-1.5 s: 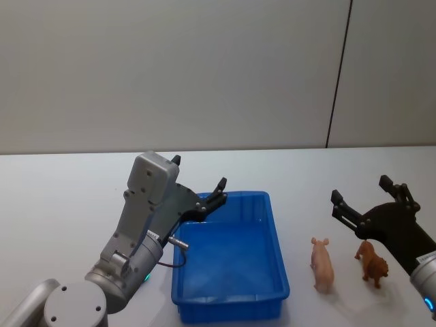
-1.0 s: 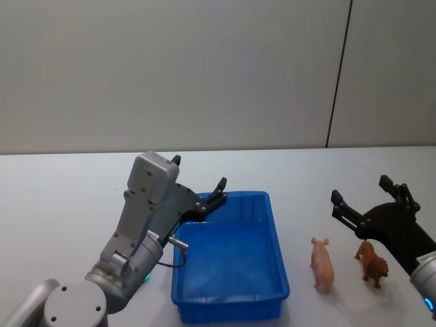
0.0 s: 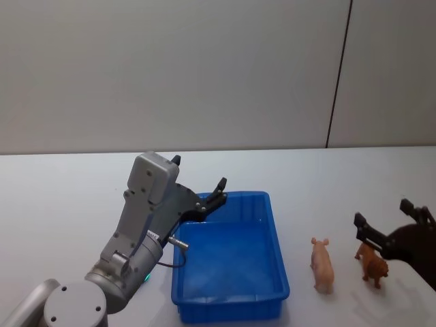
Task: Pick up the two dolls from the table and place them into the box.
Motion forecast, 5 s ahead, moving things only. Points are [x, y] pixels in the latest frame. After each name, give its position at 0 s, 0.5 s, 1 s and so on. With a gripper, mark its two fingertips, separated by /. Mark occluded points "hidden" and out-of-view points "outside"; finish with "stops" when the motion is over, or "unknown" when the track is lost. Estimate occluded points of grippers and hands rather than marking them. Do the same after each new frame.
brown toy lion: [373, 264] [373, 264] [373, 264] [372, 262] [372, 260] [368, 238] [337, 228] [291, 235] [245, 242] [233, 280] [232, 280]
robot's right gripper: [357, 219]/[400, 205] [362, 255]/[403, 240] [357, 268]/[397, 252] [355, 271]/[393, 256] [360, 272]/[382, 264] [362, 253]/[379, 246] [336, 215]/[354, 207] [290, 208]/[305, 197] [241, 219]/[258, 206] [227, 227]/[257, 205] [260, 231]/[294, 210]

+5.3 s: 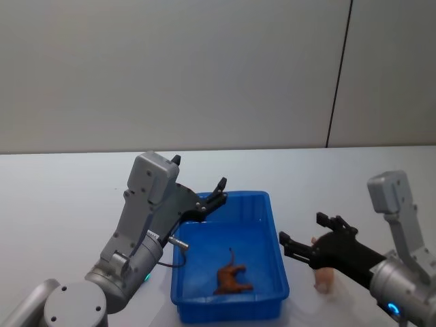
pink toy pig: [322, 266] [322, 266] [322, 266] [322, 265] [323, 255] [325, 226] [302, 194] [249, 213] [246, 258] stops
robot's right gripper: [282, 238]/[317, 219] [299, 255]/[336, 238] [306, 268]/[342, 254] [307, 274]/[336, 264] [318, 268]/[332, 263] [322, 236]/[337, 230] [297, 209]/[312, 201] [248, 210]/[264, 200] [233, 218]/[263, 198] [272, 233]/[305, 212] [295, 244]/[328, 223]

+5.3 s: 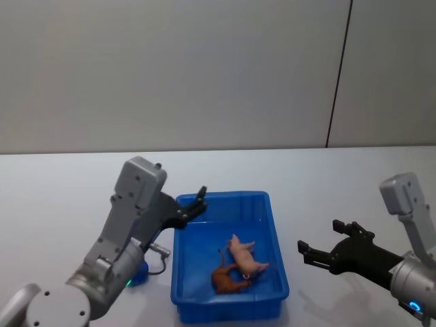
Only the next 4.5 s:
round blue toy: [135, 270] [135, 270] [135, 270] [135, 270] [135, 270] [136, 270] [137, 260] [144, 227] [177, 196] [204, 191]
robot's left gripper: [162, 178]/[203, 201] [129, 204]/[170, 224] [110, 228]/[150, 246] [107, 250]/[145, 269] [114, 261]/[149, 282] [125, 271]/[151, 287] [130, 272]/[146, 282] [134, 230]/[147, 239] [174, 199]/[184, 208] [201, 192]/[224, 213]

